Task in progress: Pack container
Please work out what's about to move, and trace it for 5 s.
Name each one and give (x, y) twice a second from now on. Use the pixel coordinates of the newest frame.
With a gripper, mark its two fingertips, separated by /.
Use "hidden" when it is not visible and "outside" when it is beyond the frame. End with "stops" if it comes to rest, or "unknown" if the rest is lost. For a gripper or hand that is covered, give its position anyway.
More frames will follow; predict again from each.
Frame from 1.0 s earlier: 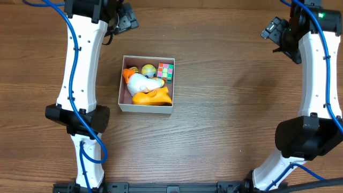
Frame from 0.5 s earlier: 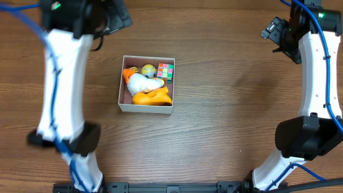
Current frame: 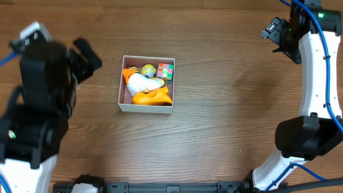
robot's left gripper: (55, 67)/(85, 46) (66, 106)/(91, 92) (78, 116)/(103, 109) (83, 118)/(109, 112) stops
robot's right gripper: (269, 37)/(292, 55) (269, 37)/(292, 55) (269, 37)/(292, 55) (269, 37)/(292, 55) (269, 37)/(292, 55) (269, 37)/(292, 55) (287, 37)/(315, 60) (280, 76)/(305, 97) (249, 106)/(270, 117) (239, 115)/(261, 122) (236, 116)/(259, 120)

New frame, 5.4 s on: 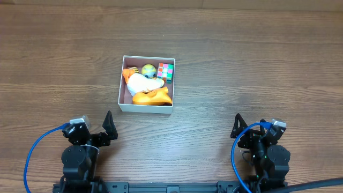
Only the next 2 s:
robot's right gripper: (238, 115)/(261, 120) (238, 115)/(261, 120) (238, 115)/(261, 120) (245, 114)/(268, 122) (256, 114)/(278, 125)

